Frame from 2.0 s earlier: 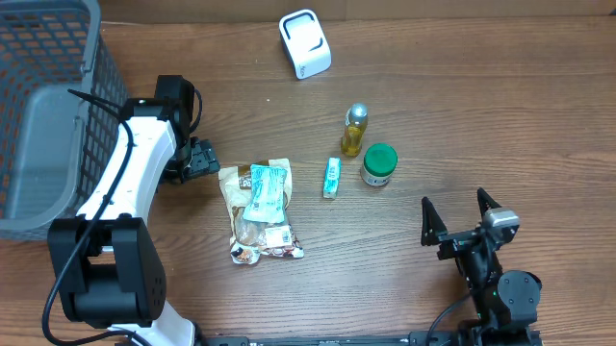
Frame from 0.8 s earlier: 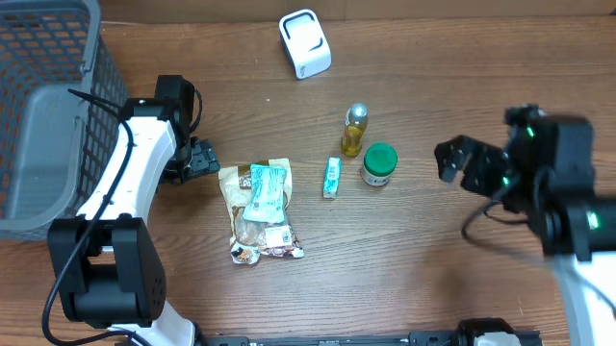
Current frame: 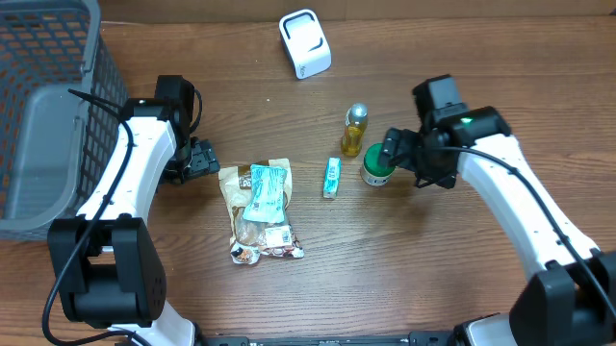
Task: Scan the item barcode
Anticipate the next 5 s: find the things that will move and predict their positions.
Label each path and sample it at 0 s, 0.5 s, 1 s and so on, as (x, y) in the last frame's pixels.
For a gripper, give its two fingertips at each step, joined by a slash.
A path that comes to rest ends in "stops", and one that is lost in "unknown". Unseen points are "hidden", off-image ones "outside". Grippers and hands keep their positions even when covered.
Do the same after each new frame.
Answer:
green-lidded jar: (379, 164) (379, 164) (379, 165) (381, 167) (388, 170) (393, 172) (398, 174) (401, 176) (398, 175) (396, 176) (395, 180)
robot's right gripper: (383, 158)/(425, 175) (362, 161)/(406, 170) (363, 157)/(407, 165) (364, 155)/(405, 164) (379, 155)/(409, 163) (387, 171)/(423, 181) (387, 163)/(430, 174) (380, 170)/(421, 174) (381, 171)/(418, 170) (387, 172)/(416, 174) (381, 176)/(412, 182)

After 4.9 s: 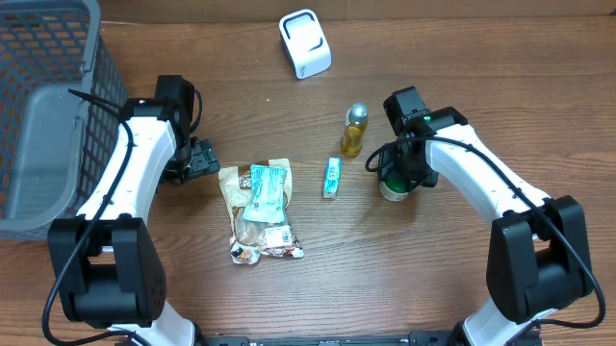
robot's right gripper: (385, 176)/(413, 180) (373, 176)/(413, 184) (377, 165)/(422, 173) (322, 157)/(353, 161) (271, 169)/(295, 170) (272, 180)/(296, 181) (270, 179)/(294, 180) (265, 183)/(290, 183) (265, 183)/(290, 183) (268, 188)/(293, 188) (266, 190)/(289, 189)

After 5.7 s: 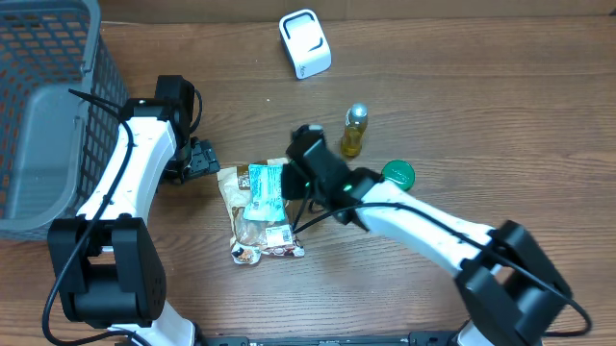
teal packet: (265, 192) (265, 192) (272, 182) (280, 169) (255, 189) (249, 196) (252, 194) (253, 192) (253, 192) (255, 184) (278, 188)
beige snack pouch: (260, 211) (260, 211) (271, 205) (285, 196) (251, 212) (242, 218) (246, 215) stops
robot's right gripper: (291, 174)/(291, 174) (281, 183)/(302, 182) (276, 195)/(278, 195) (291, 173)/(291, 173) (269, 192)/(269, 192) (263, 194)/(268, 195) (268, 183)/(268, 183) (282, 170)/(299, 171) (263, 181)/(278, 179) (264, 185)/(264, 185) (302, 187)/(302, 187)

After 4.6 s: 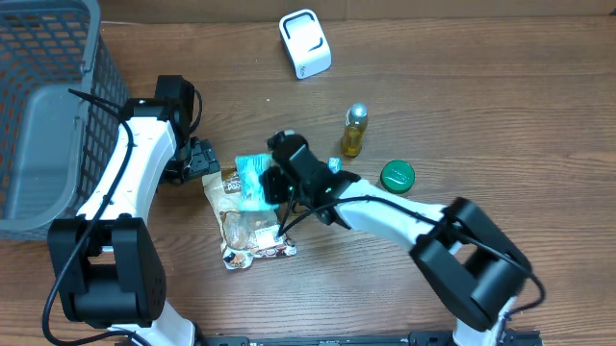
teal packet: (256, 182) (283, 190) (298, 194) stops
robot's right gripper: (265, 178)/(265, 178) (312, 189)/(312, 189) (296, 192)/(309, 190) (285, 192)/(308, 188) (264, 229)/(282, 225) (256, 243)/(275, 236) (267, 241)/(284, 236) (271, 232)/(291, 227) (270, 232)/(292, 227) (293, 198)/(318, 197) (322, 191)/(348, 193)

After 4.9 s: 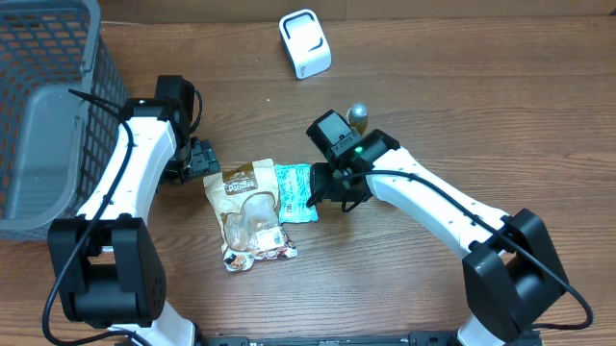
robot's right gripper: (317, 192)/(343, 193) (371, 160)/(417, 171) (376, 165)/(422, 177) (379, 169)/(423, 181) (377, 174)/(420, 186) (381, 178)/(416, 187) (385, 187)/(412, 195) (373, 183)/(415, 194) (376, 188)/(416, 199) (374, 184)/(414, 195) (377, 186)/(413, 196)

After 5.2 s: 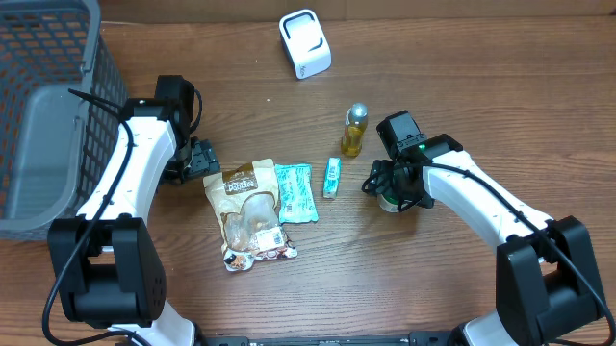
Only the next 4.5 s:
green-lidded jar: (393, 192) (392, 196) (392, 200) (389, 207) (372, 223) (363, 225) (356, 227) (348, 227) (339, 227) (339, 229)
robot's right gripper: (378, 187)/(413, 196) (379, 190)/(413, 199) (381, 189)/(408, 196) (378, 198)/(404, 205) (360, 215)/(386, 224) (353, 216)/(378, 227) (346, 217)/(370, 229) (332, 217)/(356, 233) (321, 215)/(340, 234) (334, 220)/(356, 235)

